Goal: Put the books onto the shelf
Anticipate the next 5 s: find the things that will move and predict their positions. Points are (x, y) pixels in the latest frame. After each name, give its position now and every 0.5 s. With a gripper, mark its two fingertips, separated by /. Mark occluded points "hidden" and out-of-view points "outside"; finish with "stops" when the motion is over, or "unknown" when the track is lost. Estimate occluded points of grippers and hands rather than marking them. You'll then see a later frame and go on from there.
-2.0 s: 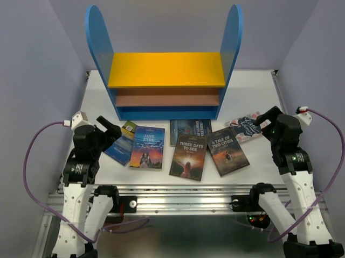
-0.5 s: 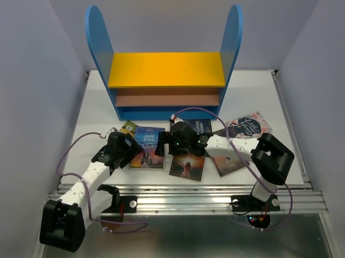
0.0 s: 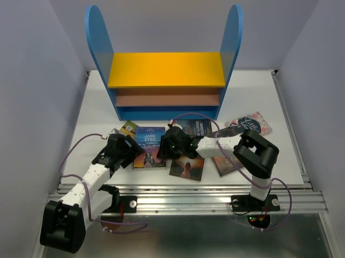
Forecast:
blue Jane Eyre book: (150, 147) (151, 144) (153, 142) (151, 143) (148, 138) (143, 125) (148, 112) (161, 100) (165, 98) (168, 99) (165, 110)
robot's left gripper: (133, 159)/(144, 151) (136, 155)/(144, 148) (144, 151)/(150, 145) (145, 156)/(153, 150) (142, 152)/(146, 149) (138, 142)/(141, 140) (138, 123)/(142, 123) (152, 114)/(153, 117) (154, 115)/(154, 117) (155, 111)/(157, 118) (151, 106)/(160, 113)
robot's right gripper: (157, 156)/(165, 156) (159, 152)/(164, 153) (159, 152)/(164, 153) (158, 154)/(162, 155) (157, 155)/(161, 156) (154, 150)/(167, 149) (160, 120)/(176, 116) (176, 113)/(189, 105) (166, 117)/(169, 106) (166, 113)/(166, 110) (168, 127)/(168, 123)

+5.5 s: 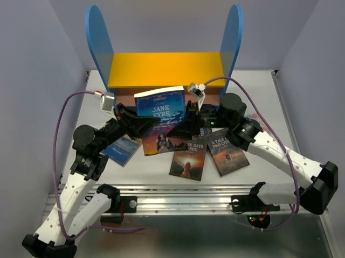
blue Jane Eyre book: (162, 120) (148, 93) (133, 65) (124, 56) (113, 54) (110, 53) stops
robot's left gripper: (156, 114)/(158, 116) (130, 81)/(135, 81) (124, 58)/(130, 59) (121, 53)/(127, 53) (109, 56)/(115, 54) (104, 53)/(113, 51) (100, 57)/(115, 52) (97, 60)/(116, 54) (94, 72)/(115, 64) (118, 83)/(131, 80) (131, 71)/(131, 71)
robot's right gripper: (167, 130)/(168, 126) (185, 99)/(202, 95) (189, 98)/(208, 93) (191, 98)/(210, 93) (191, 100)/(211, 95) (192, 100)/(211, 95) (192, 101)/(211, 96) (191, 101)/(210, 96) stops

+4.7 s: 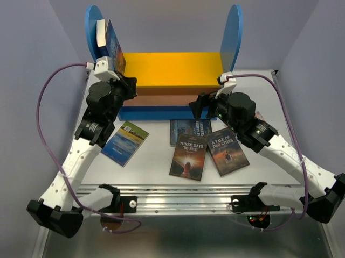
dark Three Days to See book: (189, 157) (189, 157) (189, 157) (189, 157) (189, 157) (189, 157) (189, 157) (189, 157) (188, 157) (185, 155) (182, 149)
robot's left gripper: (134, 78)/(134, 78) (128, 68)/(128, 68) (118, 62)/(118, 62) (120, 62)/(121, 61) (108, 59)/(124, 52) (113, 96)/(128, 92) (163, 152)/(175, 151) (168, 154)/(181, 153) (170, 154)/(182, 153) (171, 154)/(183, 153) (169, 147)/(180, 148)
robot's right gripper: (190, 102)/(209, 97) (190, 102)/(209, 97) (191, 103)/(210, 98) (191, 103)/(210, 98) (191, 104)/(209, 99) (195, 116)/(213, 112) (198, 154)/(213, 154) (194, 157)/(209, 159) (189, 153)/(202, 156) (196, 156)/(196, 157) (193, 150)/(193, 150)

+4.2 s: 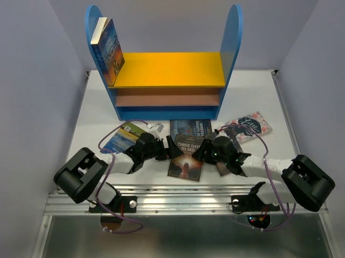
dark Three Days to See book: (187, 157) (183, 152) (180, 147) (177, 141) (163, 109) (149, 77) (141, 65) (133, 57) (123, 54) (117, 53) (115, 53)
robot's left gripper: (171, 154)/(183, 153) (171, 154)/(182, 153) (167, 142)/(176, 145) (169, 144)/(171, 145) (167, 139)/(167, 139) (151, 91)/(153, 91) (142, 75)/(143, 75) (135, 67)/(136, 67) (123, 66)/(124, 66) (119, 64)/(121, 64) (114, 68)/(123, 66)
robot's right gripper: (192, 155)/(200, 157) (195, 155)/(195, 155) (192, 145)/(192, 145) (190, 141)/(190, 141) (188, 131)/(200, 127) (198, 126)/(214, 125) (201, 124)/(218, 123) (201, 124)/(218, 122) (201, 123)/(219, 122) (203, 121)/(220, 119) (204, 121)/(222, 120)

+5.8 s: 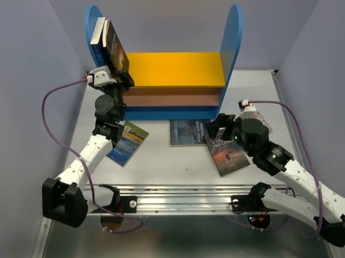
robot's left gripper: (107, 71)/(125, 66) (110, 80)/(129, 77) (146, 69)/(146, 69) (132, 66)/(132, 66) (117, 61)/(117, 61) (117, 60)/(117, 60) (119, 59)/(131, 55) (107, 49)/(127, 44) (96, 56)/(117, 50) (117, 88)/(134, 83) (155, 153)/(166, 150)
robot's right gripper: (206, 123)/(224, 122) (208, 124)/(225, 123) (211, 124)/(228, 123) (211, 124)/(228, 123) (211, 125)/(228, 124) (211, 125)/(228, 124) (211, 125)/(228, 124) (210, 126)/(227, 125) (207, 126)/(225, 125) (208, 128)/(227, 128) (218, 139)/(236, 143)

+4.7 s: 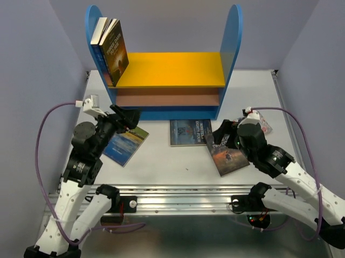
dark A Tale of Two Cities book: (227, 152) (227, 152) (227, 152) (219, 154) (212, 156) (210, 157) (191, 125) (172, 92) (154, 69) (138, 60) (123, 52)
robot's left gripper: (128, 112)/(142, 108) (159, 159)/(169, 155) (165, 159)/(176, 155) (178, 158)/(189, 154) (194, 160)/(207, 156) (202, 157)/(204, 157) (196, 153)/(199, 153) (167, 105)/(172, 105) (144, 70)/(150, 70) (132, 57)/(137, 57) (120, 59)/(125, 59)
robot's right gripper: (214, 132)/(233, 134) (225, 140)/(243, 146) (229, 142)/(245, 150) (216, 142)/(228, 147) (212, 150)/(222, 157) (211, 151)/(219, 157) (212, 143)/(224, 149) (218, 129)/(232, 133) stops

